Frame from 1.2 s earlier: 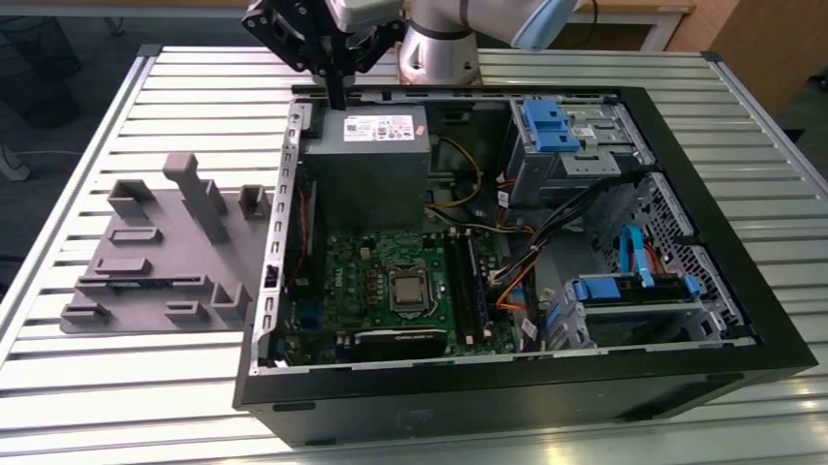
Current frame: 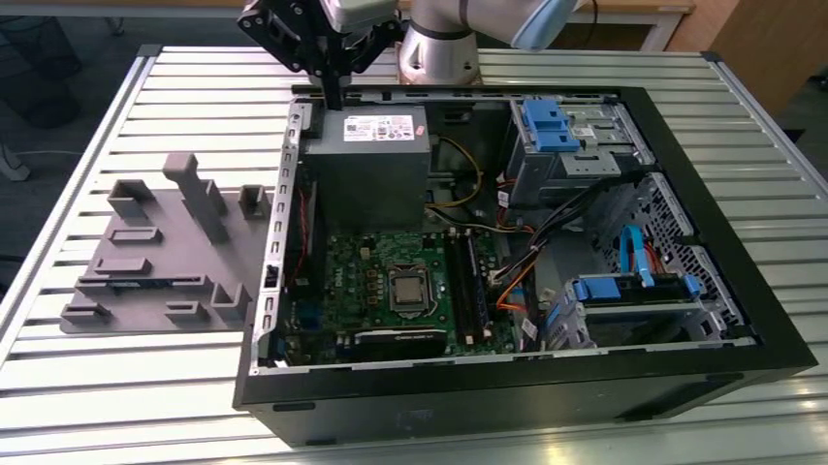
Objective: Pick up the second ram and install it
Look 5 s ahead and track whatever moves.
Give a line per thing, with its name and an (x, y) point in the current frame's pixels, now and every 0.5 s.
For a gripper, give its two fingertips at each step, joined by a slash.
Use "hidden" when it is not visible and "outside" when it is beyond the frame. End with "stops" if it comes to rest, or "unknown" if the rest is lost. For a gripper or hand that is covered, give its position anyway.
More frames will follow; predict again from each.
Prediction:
gripper: (338, 114)/(338, 114) (337, 114)/(337, 114) (336, 114)/(335, 114) (335, 114)/(334, 114) (333, 114)/(333, 114) (332, 114)/(332, 114) (331, 114)/(331, 114) (330, 114)/(329, 114) (328, 115)/(327, 115) stops

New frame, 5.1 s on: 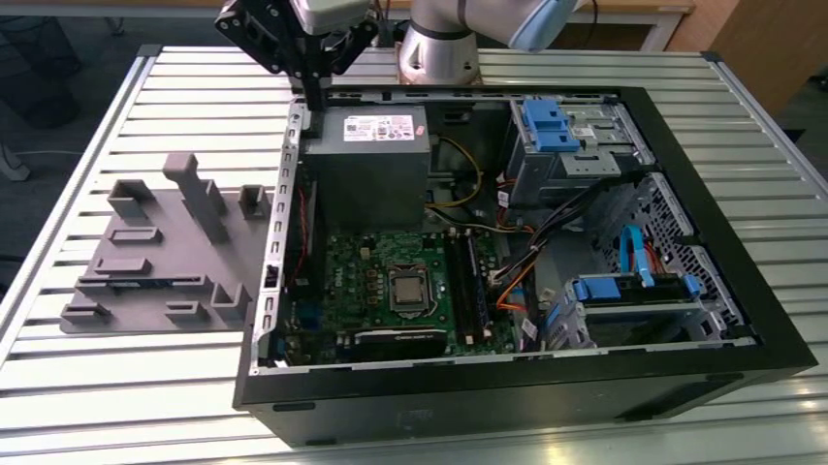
gripper: (321, 115)/(320, 115) (318, 115)/(317, 115) (315, 115)/(314, 115) (312, 116)/(312, 115) (310, 116)/(309, 116) (307, 116)/(306, 116) (305, 116)/(304, 116) (302, 116)/(302, 116) stops

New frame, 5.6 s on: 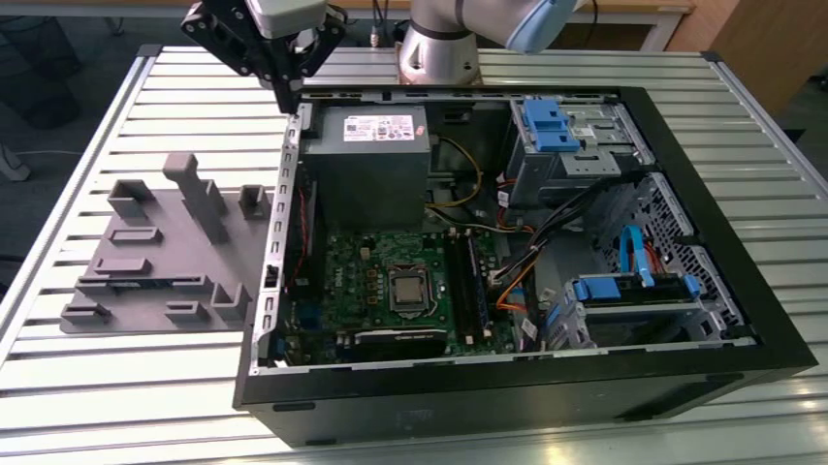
gripper: (294, 117)/(294, 117) (292, 117)/(292, 117) (290, 117)/(289, 117) (288, 117)/(287, 117) (286, 117)/(286, 117) (284, 118)/(284, 118) (282, 118)/(282, 118) stops

